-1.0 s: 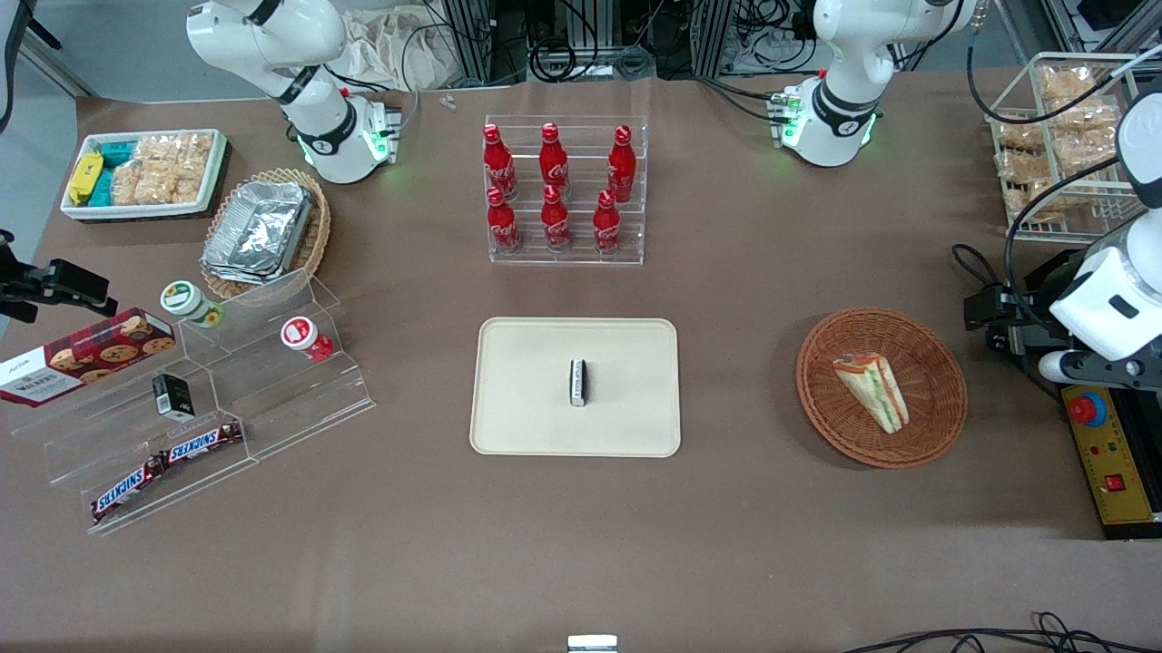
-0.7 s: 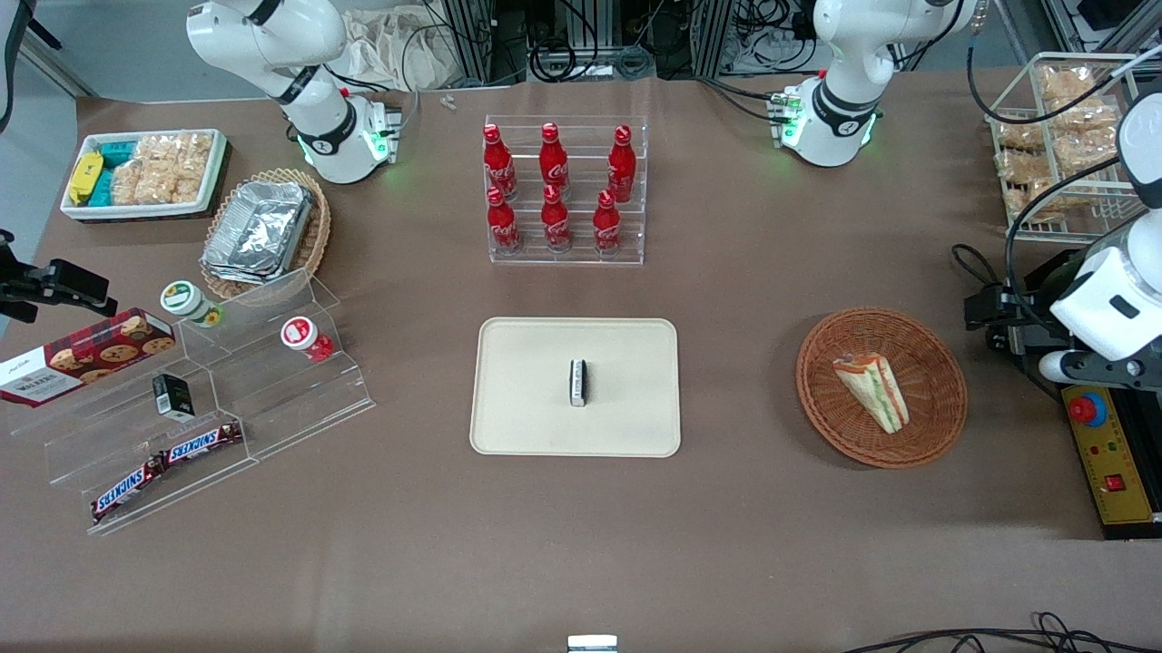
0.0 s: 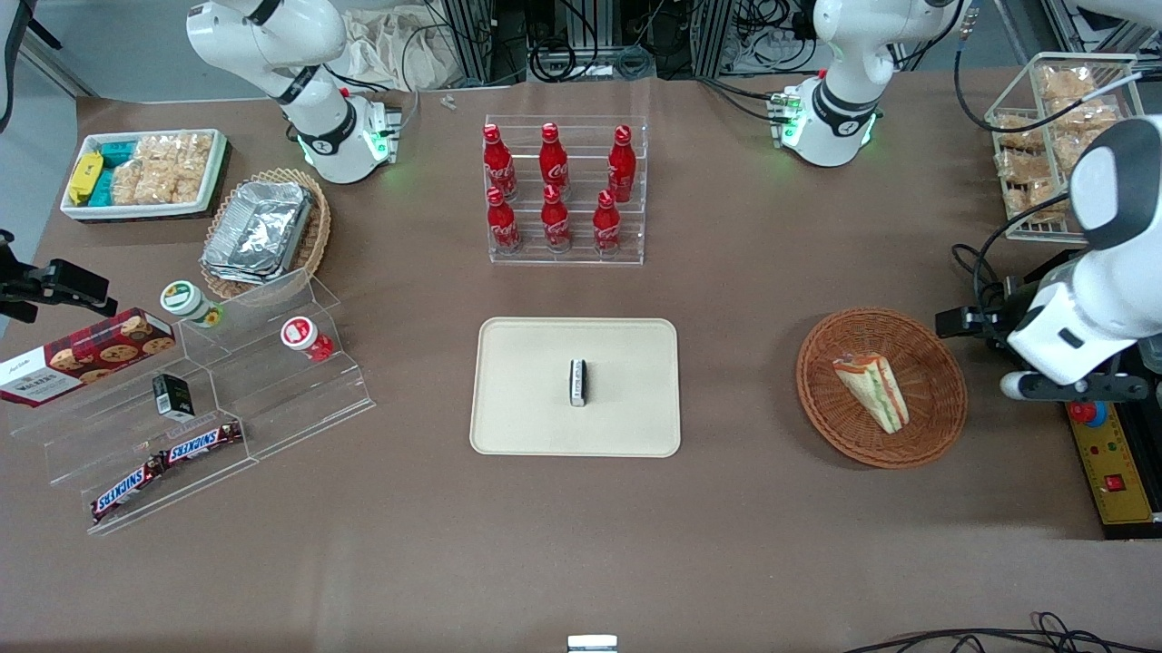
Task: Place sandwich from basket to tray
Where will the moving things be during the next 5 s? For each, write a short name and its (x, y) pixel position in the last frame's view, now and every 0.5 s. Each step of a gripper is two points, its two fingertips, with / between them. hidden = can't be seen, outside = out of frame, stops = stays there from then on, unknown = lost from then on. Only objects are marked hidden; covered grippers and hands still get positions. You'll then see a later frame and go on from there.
wrapped triangular sandwich: (873, 388) (873, 388) (873, 388) (872, 383) (883, 369) (897, 342) (802, 354) (707, 367) (645, 375) stops
gripper: (939, 341)/(1005, 341) (898, 377)/(952, 364) (867, 401)/(910, 379) (858, 399)/(889, 381) (871, 373)/(886, 365) (904, 336)/(923, 327) (764, 323)/(776, 321) (655, 348)/(666, 349) (638, 368)/(646, 369) (630, 369)/(666, 373) (691, 364)/(750, 363)

